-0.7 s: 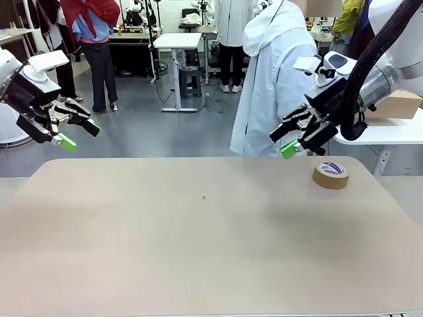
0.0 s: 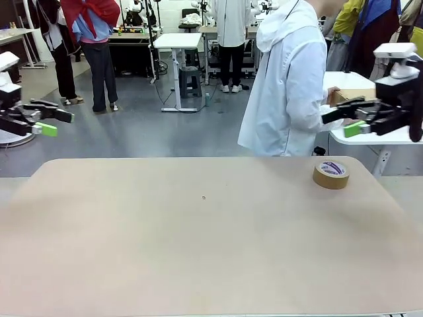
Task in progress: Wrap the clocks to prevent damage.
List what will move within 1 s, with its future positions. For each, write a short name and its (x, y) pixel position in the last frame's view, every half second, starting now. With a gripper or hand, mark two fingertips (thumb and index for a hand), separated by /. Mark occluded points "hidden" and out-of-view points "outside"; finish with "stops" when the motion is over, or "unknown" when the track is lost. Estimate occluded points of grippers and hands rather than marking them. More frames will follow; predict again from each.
hand on the right: (352, 112)/(363, 120) (355, 104)/(371, 115) (355, 102)/(372, 114)
robot's left gripper: (57, 133)/(73, 120) (7, 129)/(25, 115) (4, 133)/(23, 119)
robot's right gripper: (324, 121)/(344, 132) (360, 121)/(382, 131) (363, 113)/(377, 123)

